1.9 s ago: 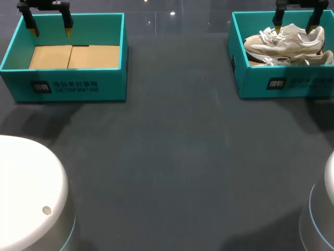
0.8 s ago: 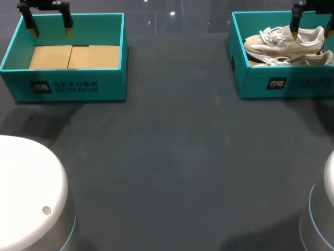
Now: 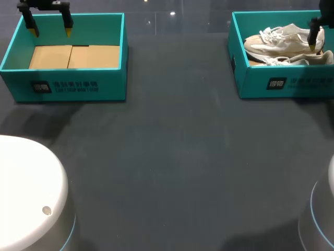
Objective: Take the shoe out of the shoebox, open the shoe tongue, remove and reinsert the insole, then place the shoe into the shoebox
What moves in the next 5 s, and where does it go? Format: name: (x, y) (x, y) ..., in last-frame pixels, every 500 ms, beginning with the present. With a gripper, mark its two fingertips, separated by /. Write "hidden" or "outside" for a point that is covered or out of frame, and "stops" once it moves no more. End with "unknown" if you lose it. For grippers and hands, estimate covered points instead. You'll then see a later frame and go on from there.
white sneaker: (291, 66) (291, 66) (291, 66) (291, 66) (291, 66) (291, 66) (291, 66) (291, 66) (291, 66) (292, 63) (293, 59)
robot's right gripper: (313, 51)/outside (317, 55)/outside (319, 58)/outside (320, 60)/(333, 59) (318, 62)/outside (317, 65)/outside (319, 66)/outside (318, 68)/outside (321, 71)/outside (327, 71)/(331, 71) (329, 67)/(333, 66)

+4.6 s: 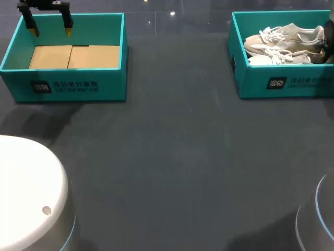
white sneaker: (292, 63) (294, 58) (297, 47) (303, 32) (308, 17) (300, 14) (273, 34) (246, 63) (241, 73) (225, 100) (210, 125)
robot's right gripper: (327, 70)/(332, 70) (330, 65)/outside outside outside outside outside (325, 35)/(331, 35) (299, 65)/(305, 65) (299, 66)/(305, 66) (281, 100)/(287, 100) (263, 125)/(268, 125)

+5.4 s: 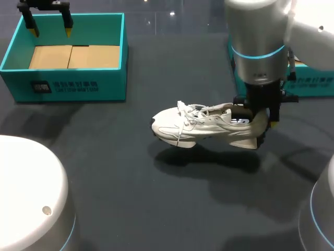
white sneaker: (210, 126) (199, 148) (194, 159) (190, 162) (183, 164) stops
robot's right gripper: (263, 125)/(269, 125) (253, 149)/(258, 149) (246, 161)/(251, 162) (241, 160)/(246, 160) (233, 162)/(238, 162) (232, 163)/(237, 162) (232, 164)/(237, 164) (222, 162)/(245, 161) (220, 149)/(250, 144) (236, 144)/(263, 136) (247, 141)/(267, 130)

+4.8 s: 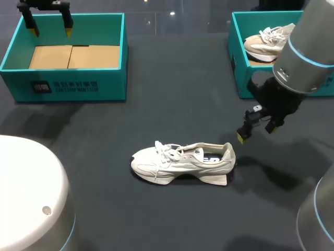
robot's right gripper: (240, 142)/(264, 133) (254, 146)/(267, 131) (258, 148)/(267, 132) (262, 159)/(265, 137) (263, 164)/(267, 141) (256, 170)/(257, 146) (250, 172)/(252, 149) (254, 178)/(253, 155) (252, 177)/(251, 155) (246, 179)/(245, 156) (237, 180)/(237, 156)

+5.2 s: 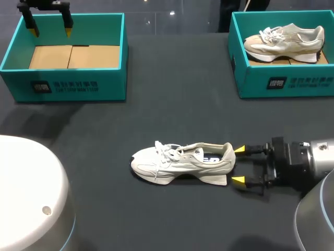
robot's left gripper: (40, 35)/(68, 35) (40, 35)/(68, 35) (40, 35)/(68, 35) (40, 35)/(68, 35) (40, 35)/(68, 35) (40, 35)/(68, 35) (40, 35)/(68, 35) (44, 43)/(72, 42) (67, 66)/(97, 63) (85, 76)/(116, 74) (97, 88)/(128, 89)
robot's right gripper: (233, 180)/(234, 157) (225, 179)/(227, 156) (219, 178)/(221, 155) (214, 178)/(217, 155) (210, 178)/(212, 155) (210, 175)/(211, 154) (210, 172)/(210, 151) stops

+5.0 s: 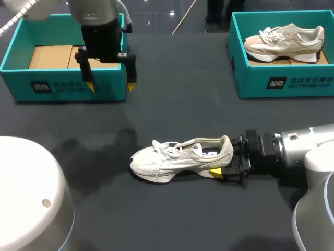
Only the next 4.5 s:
robot's left gripper: (97, 88)/(128, 89) (132, 115)/(165, 118) (146, 120)/(177, 125) (167, 129)/(198, 133) (174, 131)/(204, 136) (177, 140)/(206, 145) (176, 145)/(203, 151) (170, 152)/(197, 158) (166, 151)/(192, 158) (160, 149)/(187, 156)

